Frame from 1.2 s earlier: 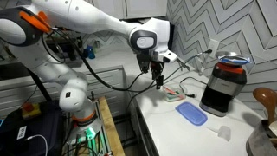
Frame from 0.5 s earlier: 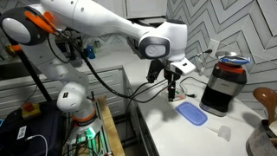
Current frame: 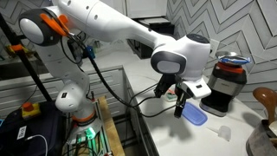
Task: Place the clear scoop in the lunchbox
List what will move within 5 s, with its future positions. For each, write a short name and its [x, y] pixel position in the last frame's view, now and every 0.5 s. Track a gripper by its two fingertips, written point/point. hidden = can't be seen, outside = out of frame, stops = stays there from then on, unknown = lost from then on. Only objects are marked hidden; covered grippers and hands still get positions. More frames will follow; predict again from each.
clear plastic scoop: [222, 133] [222, 133] [222, 133] [222, 133] [223, 133] [223, 134] [224, 135] [218, 134] [190, 111] [181, 102] [173, 92]
gripper: [177, 117]/[180, 104] [195, 125]/[198, 109] [208, 140]/[210, 125] [211, 140]/[214, 127] [212, 135]/[214, 126] [212, 135]/[214, 127] [215, 133]/[215, 131] [208, 136]/[209, 134] [178, 108]/[177, 107] [169, 95]/[168, 94] [167, 92]/[166, 91]

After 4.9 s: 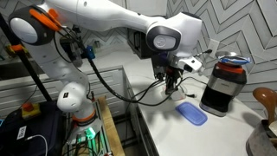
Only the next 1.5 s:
clear plastic scoop: [174, 95] [171, 86] [174, 88] [176, 92]
gripper: [167, 95]/[167, 94] [164, 85]/[163, 85] [168, 87]/[167, 87] [173, 89]/[170, 86]

